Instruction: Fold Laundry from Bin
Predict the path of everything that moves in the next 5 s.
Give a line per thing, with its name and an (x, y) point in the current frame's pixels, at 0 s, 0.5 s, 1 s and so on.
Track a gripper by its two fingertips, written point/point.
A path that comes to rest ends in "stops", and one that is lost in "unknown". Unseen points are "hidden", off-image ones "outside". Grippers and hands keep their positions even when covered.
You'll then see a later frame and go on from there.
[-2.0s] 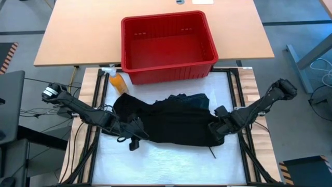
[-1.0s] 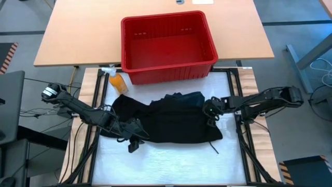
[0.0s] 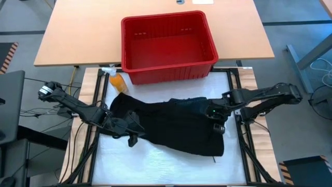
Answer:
black garment: (164, 125) (166, 126) (168, 126) (168, 128) (168, 129) (169, 131) (167, 133) (160, 131) (156, 128) (153, 126) (153, 126)
stack of folded dark jeans: (184, 123) (186, 126) (189, 128) (190, 128) stops
robot's left gripper: (145, 128)/(146, 134) (149, 132)/(150, 138) (149, 133)/(149, 139) (152, 132)/(152, 138) (170, 129)/(171, 134) (175, 123)/(176, 129) (183, 132)/(184, 138) (163, 121)/(164, 127) (126, 97)/(129, 103) stops
robot's right gripper: (214, 126)/(214, 125) (216, 130)/(216, 128) (216, 137)/(217, 134) (216, 147)/(216, 146) (203, 153)/(203, 153) (209, 146)/(208, 145) (198, 133)/(198, 133) (182, 130)/(181, 130) (152, 117)/(152, 116) (134, 108)/(134, 108) (137, 104)/(140, 101)

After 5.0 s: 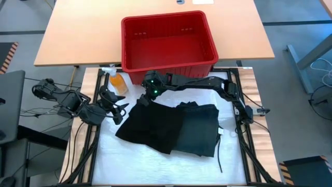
black garment: (153, 126) (153, 126) (153, 126) (153, 126) (152, 126) (148, 125) (142, 126) stops
stack of folded dark jeans: (191, 129) (191, 129) (191, 129) (191, 129) (191, 129) (191, 129) (191, 129) (191, 129) (191, 129) (194, 125) (200, 115)
robot's left gripper: (127, 98)/(129, 104) (132, 121)/(133, 127) (134, 128)/(133, 134) (134, 125)/(134, 129) (134, 121)/(134, 121) (123, 123)/(123, 123) (120, 126)/(120, 126) (118, 121)/(118, 122) (118, 115)/(122, 120) (121, 111)/(125, 115) (121, 112)/(125, 116)
robot's right gripper: (137, 104)/(140, 101) (156, 108)/(159, 103) (182, 119)/(186, 113) (189, 121)/(193, 116) (185, 138)/(185, 132) (171, 145)/(171, 138) (171, 136)/(172, 131) (164, 124)/(166, 119) (178, 120)/(181, 116) (190, 136)/(192, 132) (205, 115)/(206, 112)

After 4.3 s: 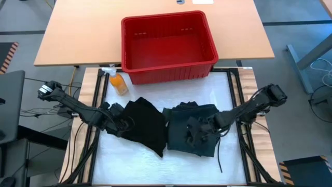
black garment: (142, 126) (142, 126) (143, 126) (144, 126) (144, 126) (145, 126) (146, 126) (148, 124) (150, 123) (152, 122) (155, 131)
stack of folded dark jeans: (191, 129) (197, 119) (203, 109) (208, 101) stops
robot's left gripper: (121, 112)/(125, 116) (121, 112)/(125, 116) (122, 113)/(126, 118) (128, 112)/(132, 117) (129, 111)/(133, 115) (130, 111)/(134, 115) (133, 109)/(137, 113) (132, 103)/(137, 107) (131, 105)/(136, 109) (130, 111)/(134, 115) (125, 103)/(129, 107)
robot's right gripper: (184, 138)/(187, 134) (203, 126)/(205, 123) (208, 109)/(209, 107) (184, 105)/(186, 104) (161, 117)/(167, 117) (165, 118)/(171, 118) (163, 128)/(167, 123) (164, 130)/(165, 130) (169, 122)/(169, 122) (151, 130)/(151, 130) (157, 151)/(157, 151)

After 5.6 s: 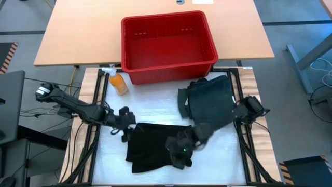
black garment: (159, 145) (159, 145) (159, 145) (155, 143) (153, 141) (154, 141) (154, 141) (154, 141) (154, 141) (155, 141) (150, 146)
robot's left gripper: (137, 123)/(137, 129) (136, 129)/(136, 135) (136, 133)/(136, 134) (132, 123)/(132, 123) (128, 116)/(128, 119) (131, 143)/(129, 148) (122, 154)/(119, 159) (126, 157)/(123, 162) (125, 153)/(125, 154) (124, 151)/(124, 151) (120, 166)/(120, 166)
robot's right gripper: (172, 156)/(172, 155) (175, 167)/(175, 166) (177, 166)/(177, 166) (178, 164)/(178, 163) (177, 160)/(177, 160) (181, 161)/(182, 156) (181, 162)/(182, 158) (181, 160)/(181, 157) (181, 160)/(181, 159) (184, 160)/(184, 160) (193, 165)/(193, 165)

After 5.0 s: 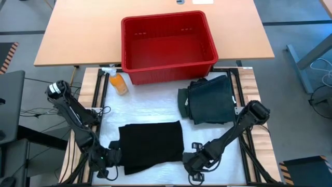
black garment: (150, 146) (150, 146) (150, 146) (150, 146) (152, 146) (157, 150) (158, 151) (157, 147) (157, 144) stops
robot's left gripper: (120, 166)/(120, 166) (113, 168)/(112, 172) (150, 130)/(150, 134) (173, 130)/(173, 133) (177, 122)/(177, 124) (176, 116)/(176, 117) (167, 136)/(167, 138) (162, 127)/(162, 129) (164, 122)/(164, 124) (161, 139)/(160, 142) (157, 139)/(157, 145)
robot's right gripper: (193, 165)/(193, 165) (178, 161)/(178, 161) (178, 158)/(178, 158) (177, 157)/(177, 157) (183, 159)/(184, 159) (188, 167)/(188, 166) (185, 157)/(185, 157) (185, 159)/(185, 159) (184, 151)/(185, 150) (187, 141)/(192, 138) (185, 139)/(191, 136)

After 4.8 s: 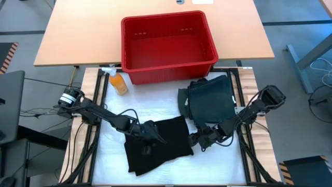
black garment: (157, 144) (156, 144) (162, 144) (174, 146) (175, 146) (169, 142) (174, 144) (182, 148) (180, 147) stops
robot's left gripper: (158, 140)/(158, 145) (157, 139)/(157, 145) (160, 140)/(160, 146) (180, 143)/(180, 149) (175, 139)/(174, 145) (157, 131)/(154, 137) (150, 136)/(149, 141) (167, 142)/(167, 148) (164, 139)/(164, 144) (163, 127)/(161, 133) (162, 124)/(161, 130)
robot's right gripper: (186, 138)/(192, 135) (179, 141)/(184, 138) (182, 139)/(183, 139) (191, 140)/(191, 139) (177, 148)/(177, 148) (182, 148)/(183, 148) (182, 140)/(182, 140) (183, 142)/(184, 141) (175, 155)/(176, 154) (170, 155)/(172, 151) (172, 155)/(176, 149)

